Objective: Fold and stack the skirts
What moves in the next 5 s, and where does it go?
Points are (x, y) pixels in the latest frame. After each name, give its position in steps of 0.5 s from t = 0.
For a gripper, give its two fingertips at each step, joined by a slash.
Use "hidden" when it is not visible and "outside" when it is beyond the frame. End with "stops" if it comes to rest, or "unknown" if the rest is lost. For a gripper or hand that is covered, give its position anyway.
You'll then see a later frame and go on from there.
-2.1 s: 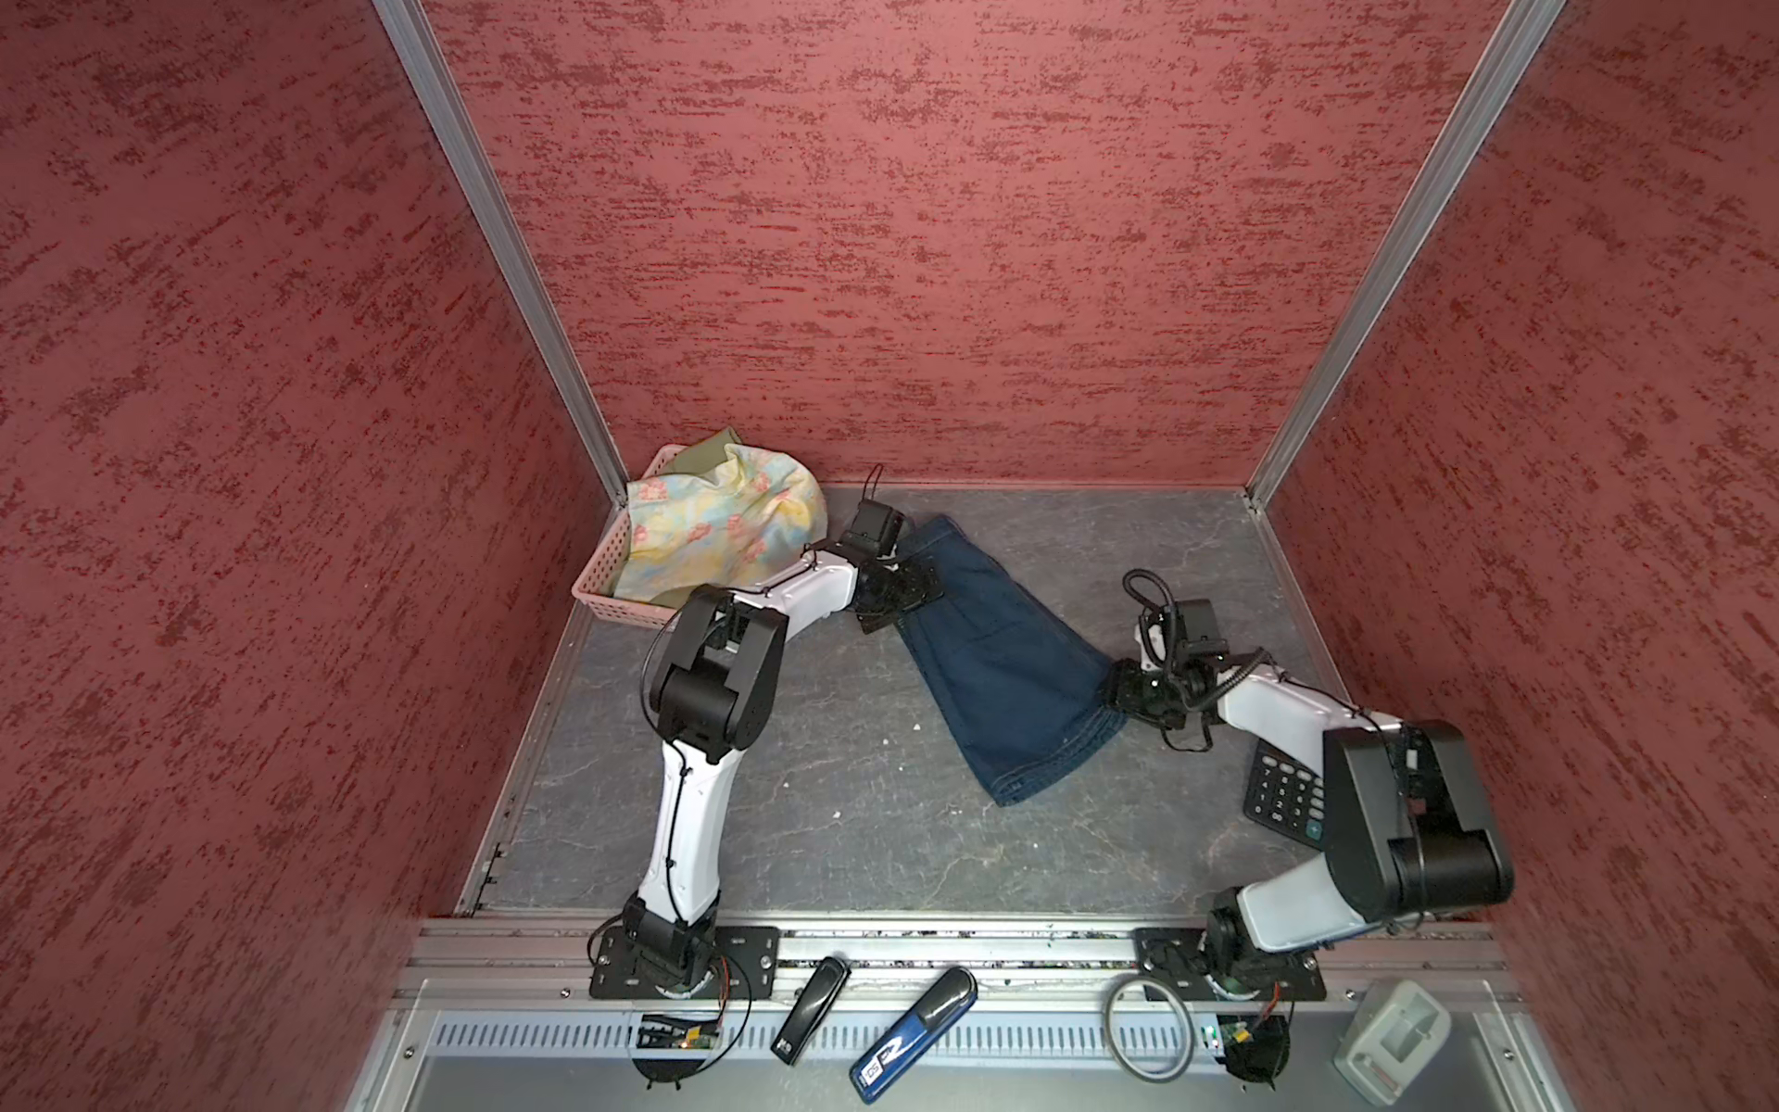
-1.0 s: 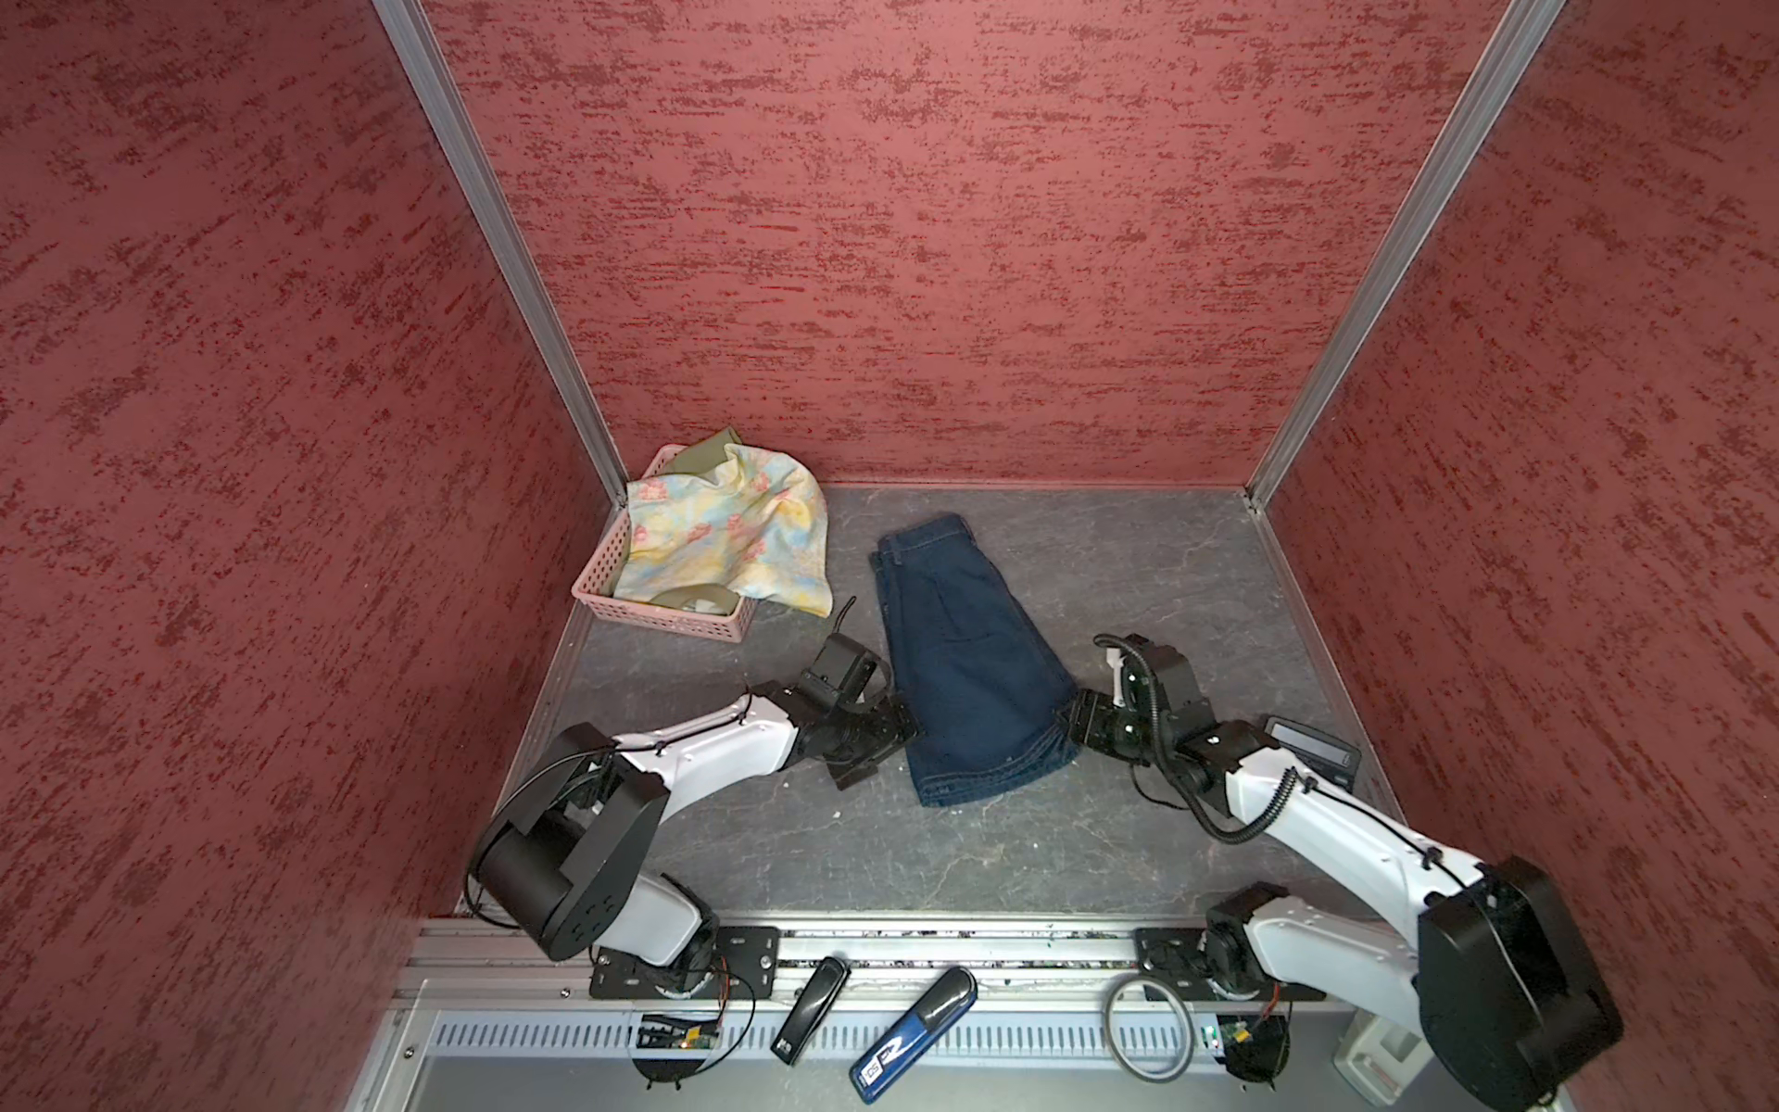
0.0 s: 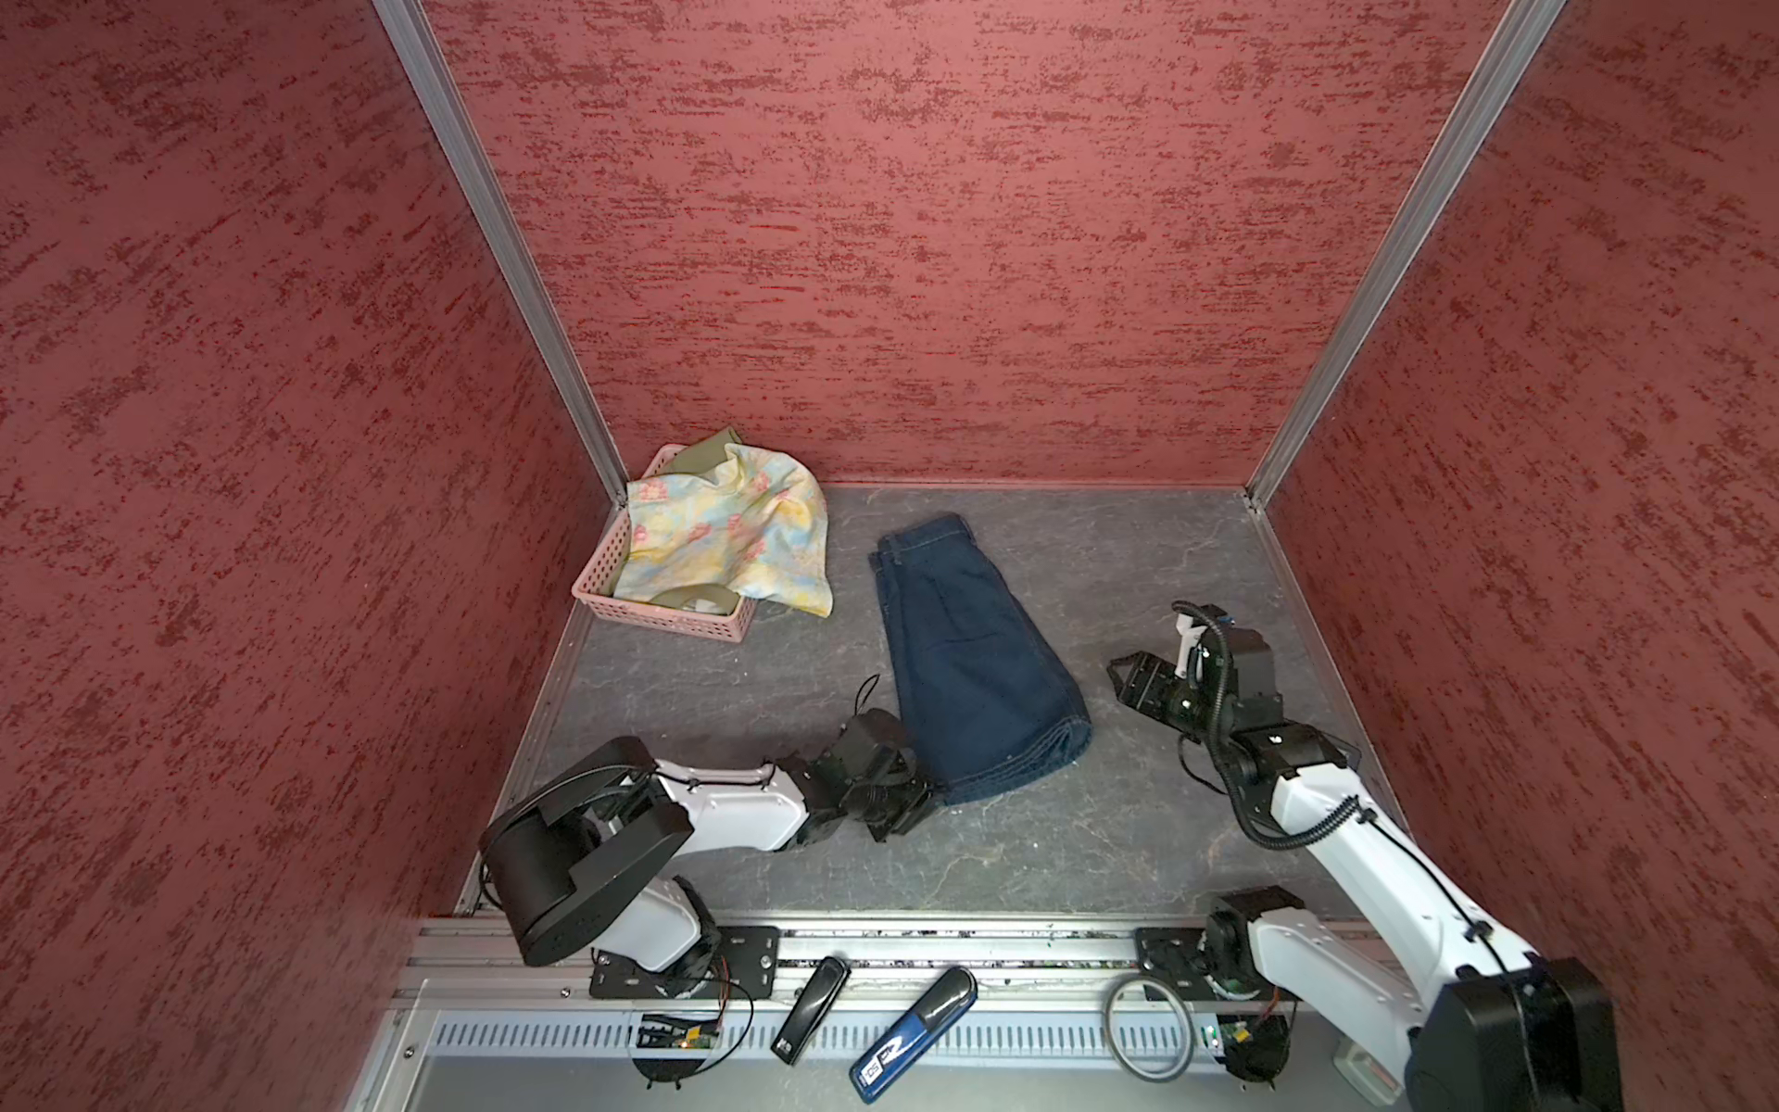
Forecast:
robot's left gripper: (935, 807)/(947, 793) (905, 785)/(908, 782) (896, 779)/(900, 776) (896, 778)/(900, 776) (894, 776)/(897, 774) (891, 775)/(895, 773) (892, 775)/(896, 773) (891, 776)/(895, 774) (894, 775)/(898, 774) (906, 802)/(911, 802) (892, 703)/(897, 702)
robot's right gripper: (1109, 666)/(1146, 684) (1085, 715)/(1124, 734) (1044, 688)/(1082, 701) (1014, 732)/(1035, 737) (1042, 741)/(1067, 746) (1034, 692)/(1075, 702) (1018, 723)/(1061, 735) (1025, 744)/(1048, 753) (1036, 742)/(1041, 743) (1057, 739)/(1062, 741) (1058, 644)/(1065, 646)

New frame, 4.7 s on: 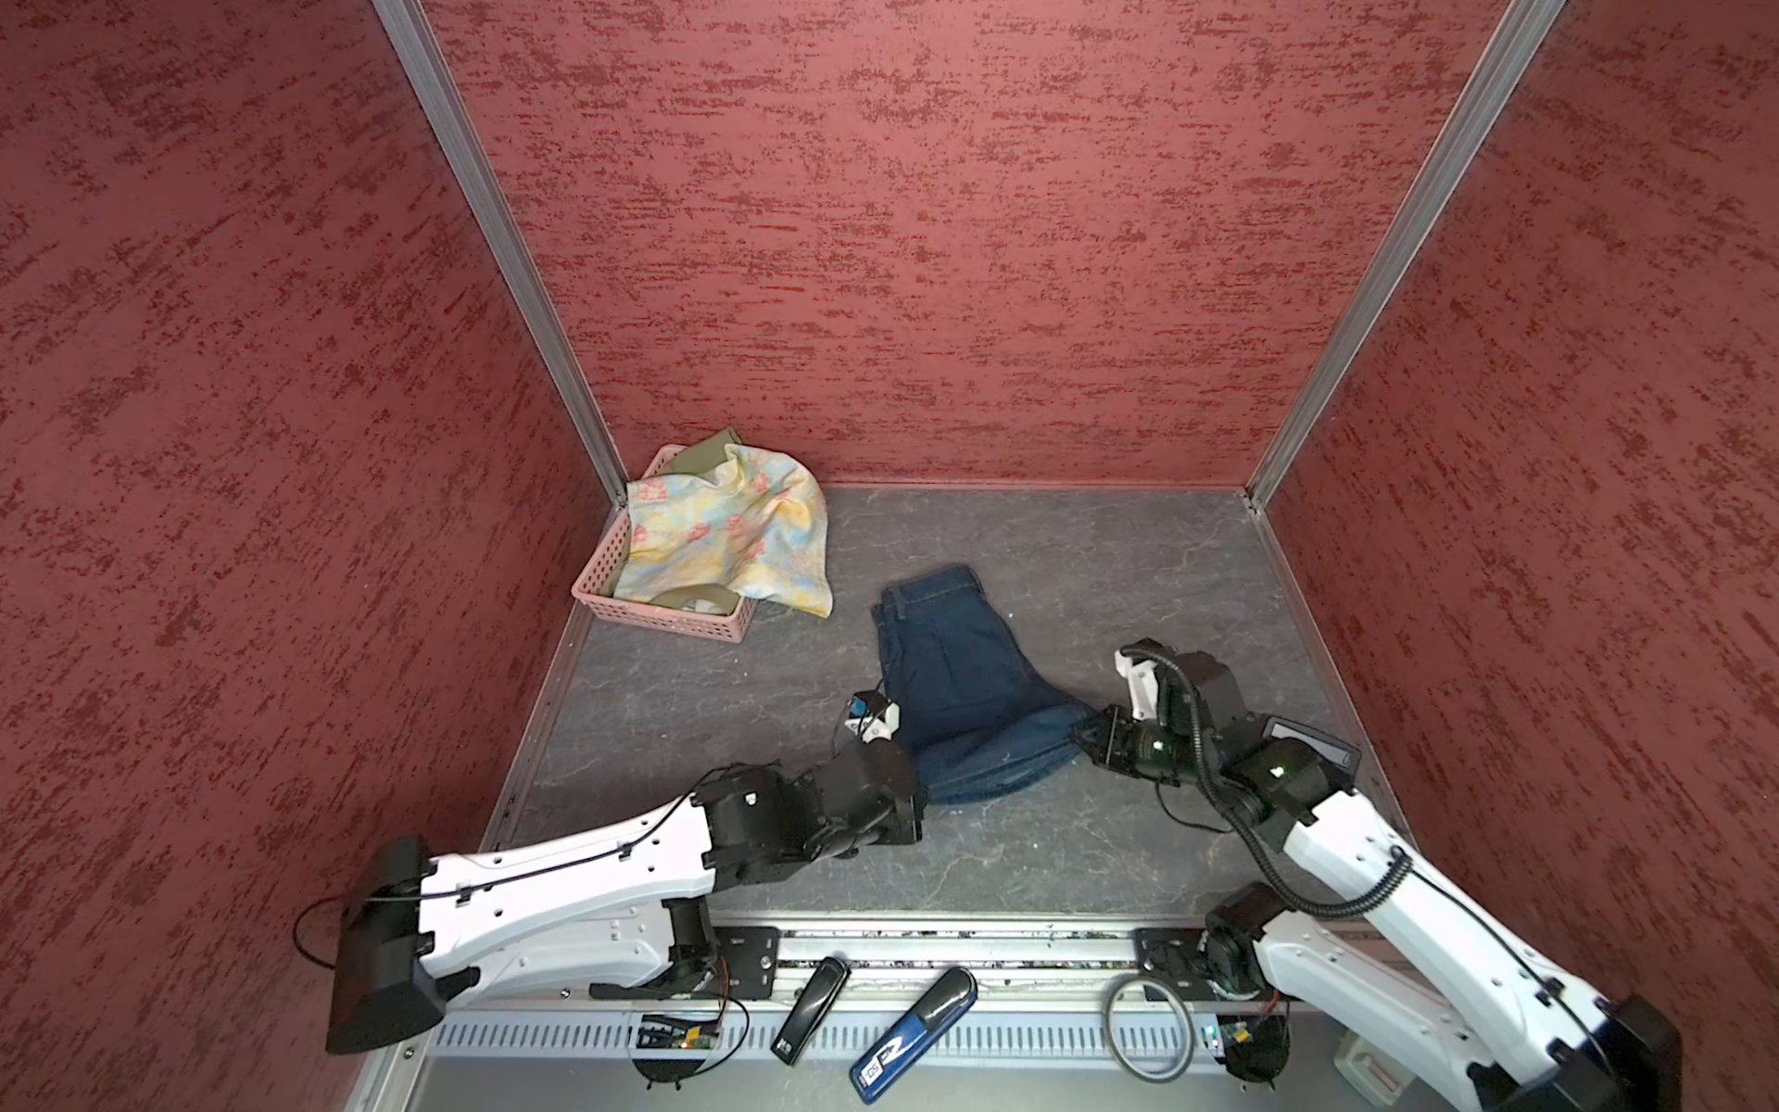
dark blue denim skirt: (967, 692) (962, 673) (971, 654) (971, 635) (968, 624) (967, 623) (971, 625) (991, 636) stops
robot's left gripper: (918, 796)/(922, 796) (878, 662)/(882, 660) (898, 627)/(902, 626) (883, 607)/(905, 598) (858, 560)/(910, 539) (886, 639)/(942, 628) (886, 650)/(943, 643) (960, 706)/(1017, 715) (971, 665)/(1028, 669) (864, 696)/(917, 671) (881, 702)/(917, 667)
robot's right gripper: (1073, 730)/(1079, 732) (1029, 606)/(1035, 608) (1028, 595)/(1033, 599) (1024, 565)/(1039, 576) (1046, 512)/(1083, 531) (1033, 602)/(1074, 614) (1021, 652)/(1062, 661) (1095, 566)/(1140, 583) (1136, 562)/(1187, 585) (1061, 643)/(1114, 651) (1040, 648)/(1094, 644)

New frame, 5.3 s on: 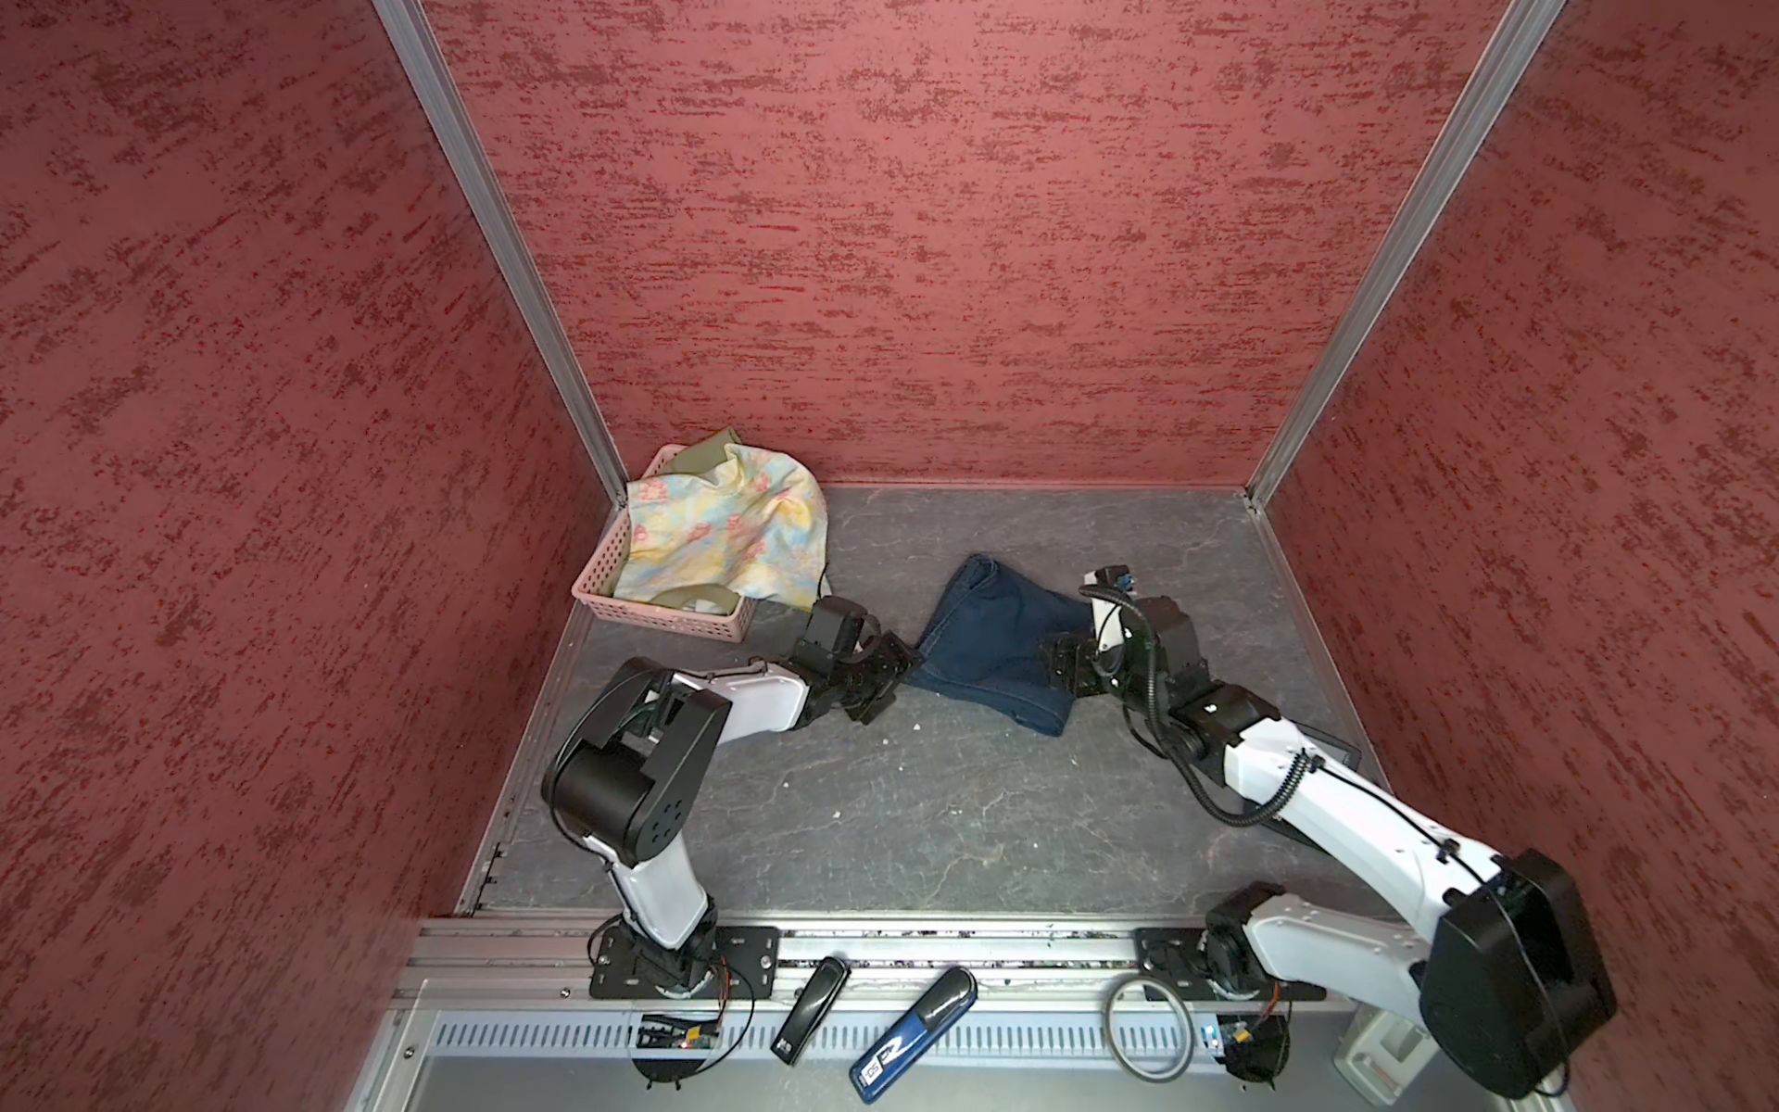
robot's left gripper: (896, 695)/(923, 661) (913, 687)/(933, 665) (929, 654)/(931, 653) (947, 602)/(950, 601) (954, 610)/(957, 609) (954, 609)/(958, 608) (954, 605)/(957, 604) (876, 620)/(911, 599) (874, 696)/(907, 667) (914, 708)/(938, 666) (930, 677)/(931, 676)
robot's right gripper: (1037, 643)/(1091, 635) (1040, 631)/(1095, 623) (1021, 641)/(1076, 624) (988, 676)/(1037, 642) (951, 649)/(996, 613) (950, 635)/(986, 611) (954, 610)/(964, 603) (967, 582)/(970, 581) (1011, 575)/(1015, 575) (1023, 578)/(1027, 578) (1032, 579)/(1035, 579)

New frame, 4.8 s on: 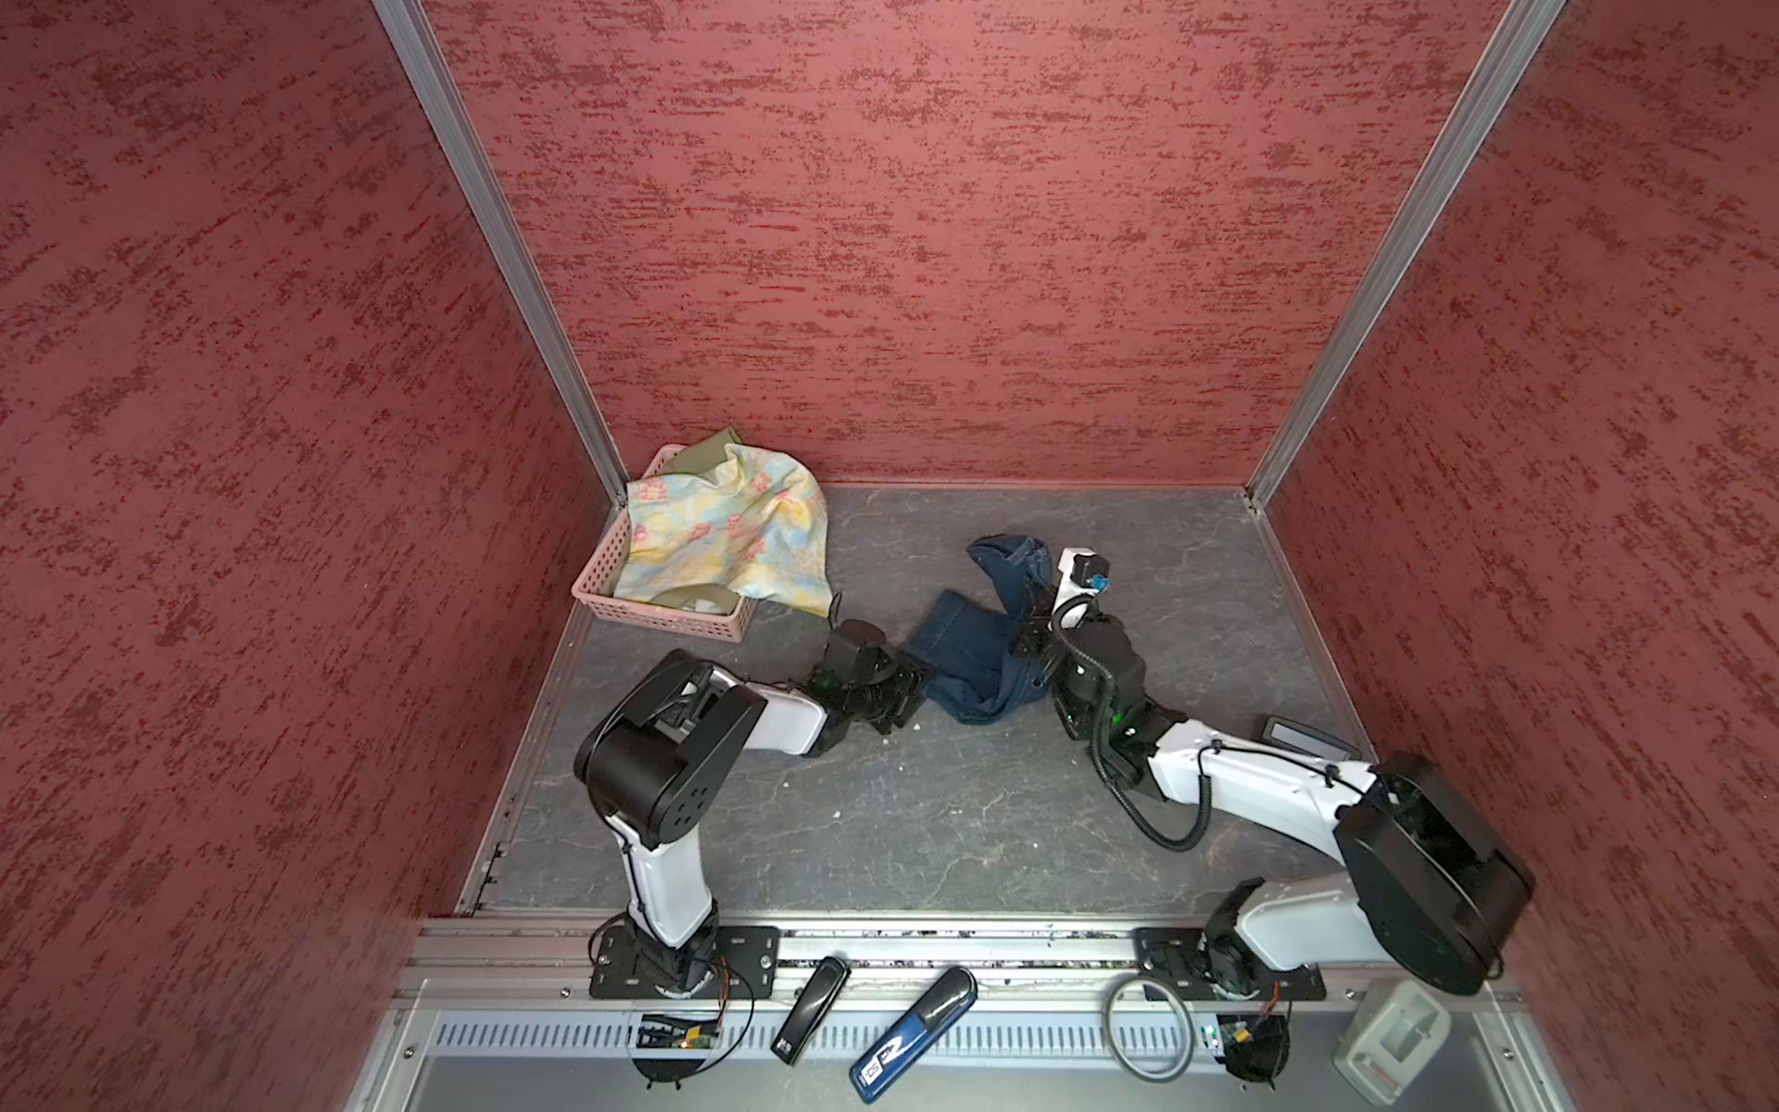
dark blue denim skirt: (981, 637) (994, 628) (1006, 620) (991, 682) (994, 701) stops
robot's left gripper: (924, 694)/(935, 672) (919, 640)/(921, 638) (879, 573)/(880, 571) (865, 679)/(866, 677) (850, 738)/(853, 735) (828, 742)/(872, 711) (767, 712)/(820, 679) (810, 713)/(856, 693) (813, 718)/(841, 707) (813, 723)/(845, 711) (831, 691)/(872, 682)
robot's right gripper: (1028, 577)/(1031, 577) (1053, 576)/(1056, 577) (1082, 639)/(1123, 660) (1097, 663)/(1152, 684) (1087, 623)/(1140, 647) (1093, 644)/(1140, 669) (1078, 626)/(1114, 641) (1078, 619)/(1079, 619) (1088, 612)/(1090, 613) (1104, 631)/(1140, 641) (1108, 714)/(1136, 726)

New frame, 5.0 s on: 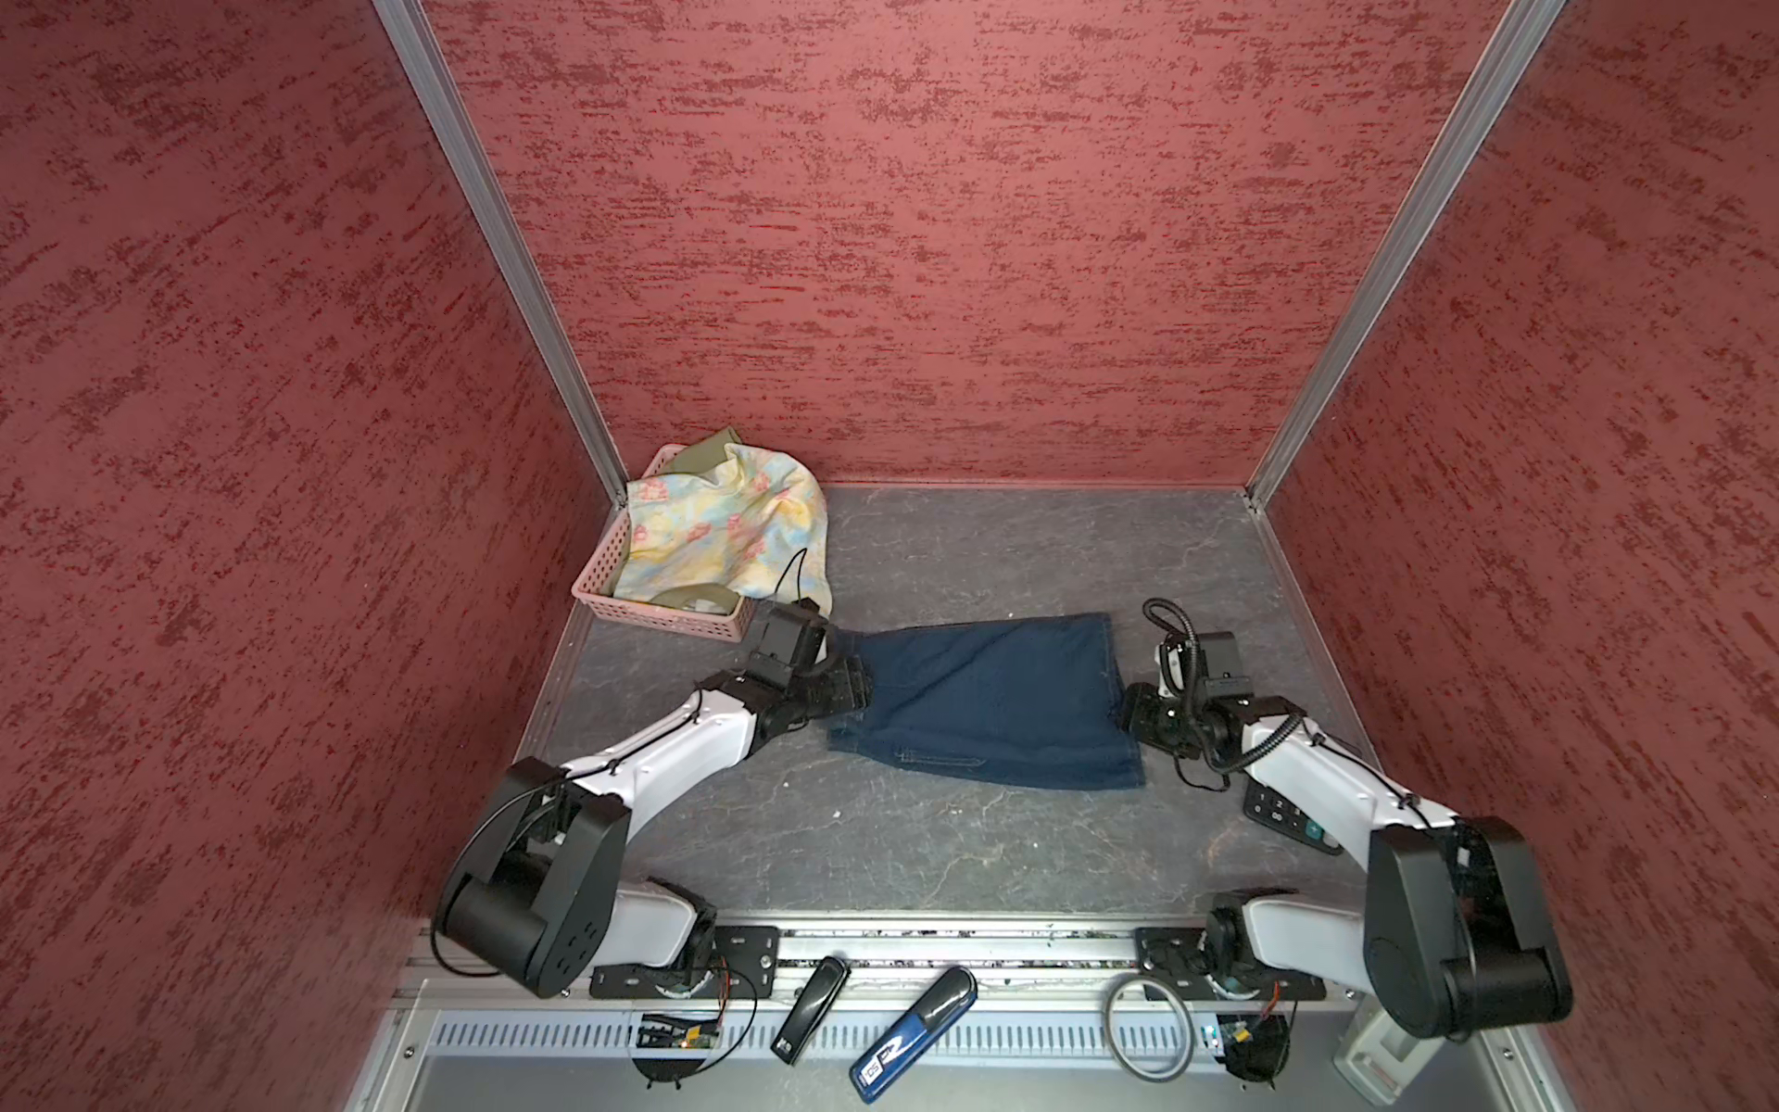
dark blue denim skirt: (998, 703) (998, 703) (1001, 709) (1004, 714) (1004, 714) (1004, 714) (1004, 714) (1004, 714) (1003, 713) (1002, 706) (1023, 670)
robot's left gripper: (831, 691)/(873, 681) (851, 680)/(893, 674) (853, 676)/(895, 670) (856, 672)/(897, 666) (851, 670)/(898, 663) (915, 664)/(959, 677) (919, 685)/(959, 702) (919, 684)/(959, 701) (919, 685)/(959, 701) (923, 683)/(962, 698) (940, 676)/(974, 688)
robot's right gripper: (1108, 714)/(1136, 726) (1100, 740)/(1102, 741) (1124, 736)/(1126, 737) (1129, 783)/(1155, 802) (1123, 734)/(1172, 772) (1103, 770)/(1141, 811) (1095, 762)/(1122, 797) (1104, 752)/(1138, 788) (1101, 733)/(1127, 755) (1110, 723)/(1113, 725) (1112, 638)/(1116, 640)

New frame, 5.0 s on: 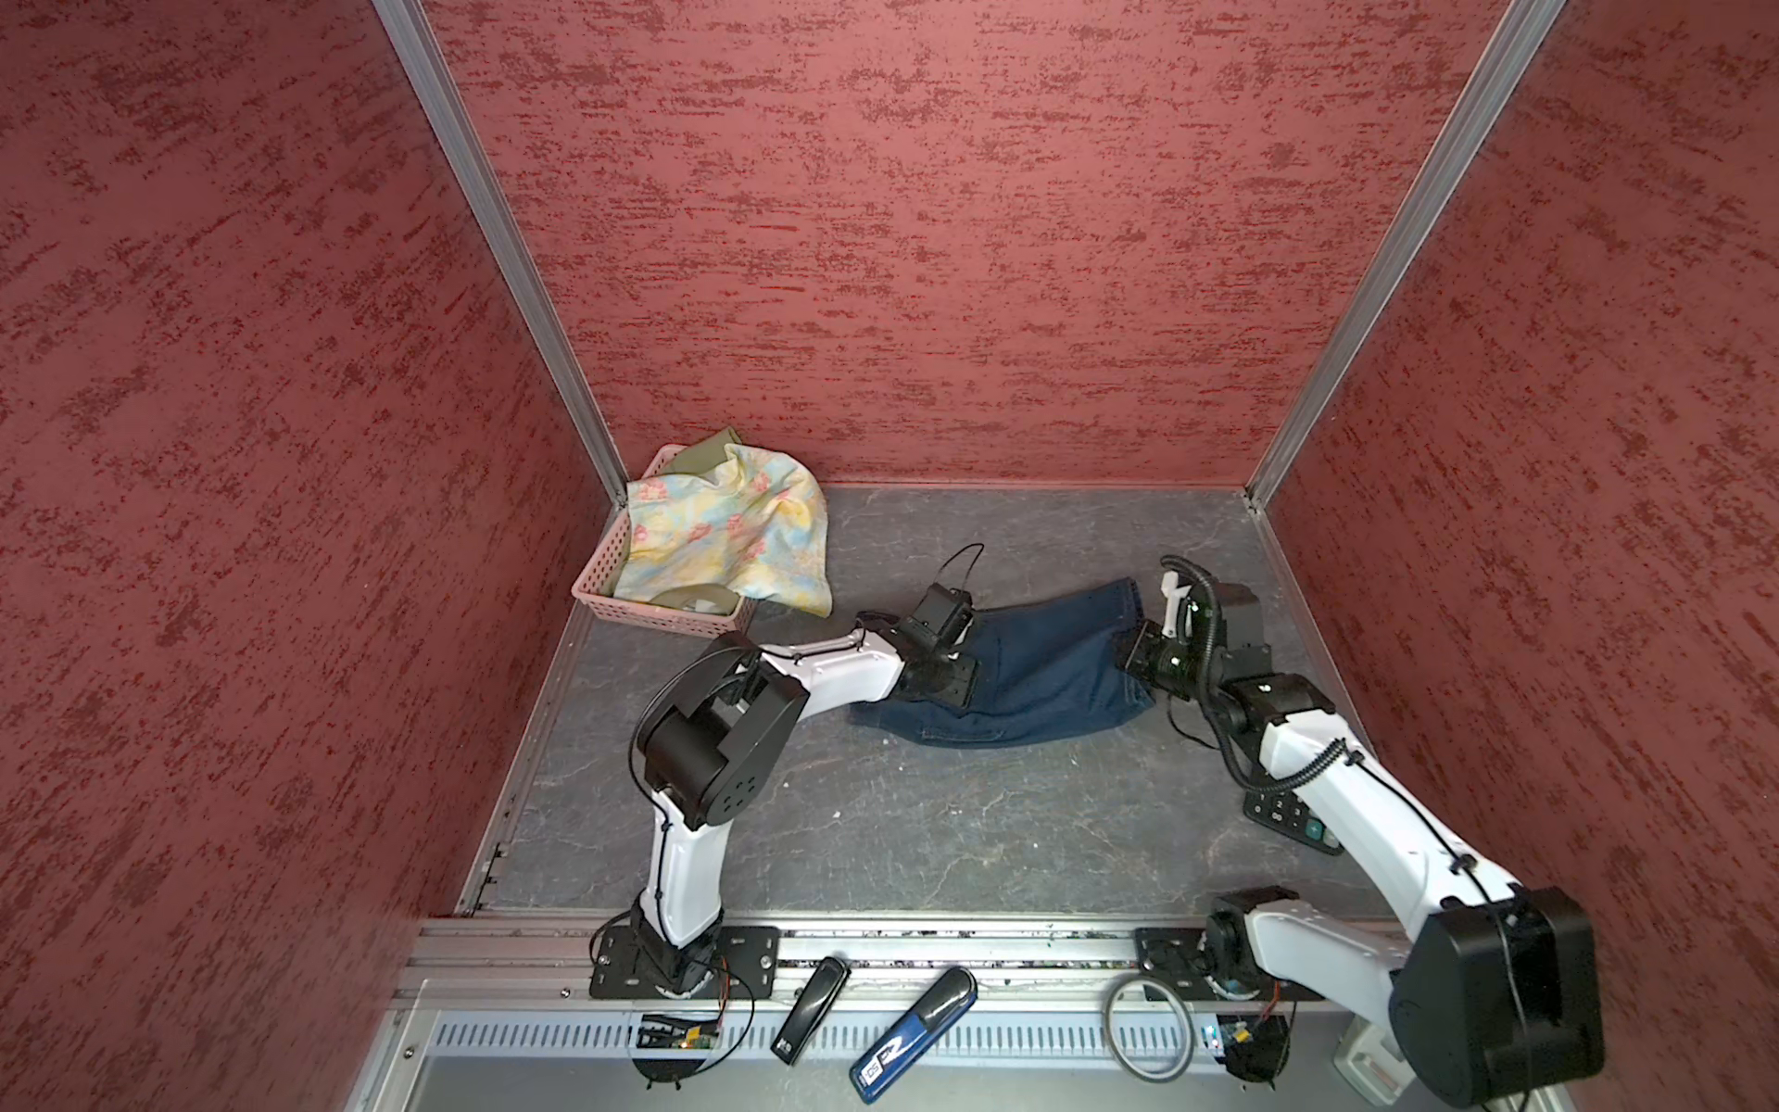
dark blue denim skirt: (1023, 670) (1005, 671) stops
robot's left gripper: (940, 676)/(974, 688) (954, 670)/(989, 680) (953, 666)/(988, 673) (884, 629)/(926, 622) (853, 679)/(891, 668) (887, 681)/(915, 673) (914, 679)/(942, 672) (919, 679)/(946, 673) (896, 689)/(924, 681) (878, 685)/(906, 676) (881, 686)/(909, 678)
robot's right gripper: (1112, 638)/(1116, 640) (1057, 630)/(1061, 631) (1039, 638)/(1043, 640) (1053, 641)/(1057, 642) (1084, 629)/(1089, 629) (1071, 618)/(1075, 619) (1013, 634)/(1017, 634) (965, 646)/(969, 646) (922, 591)/(965, 591) (972, 586)/(1015, 588) (921, 685)/(955, 689)

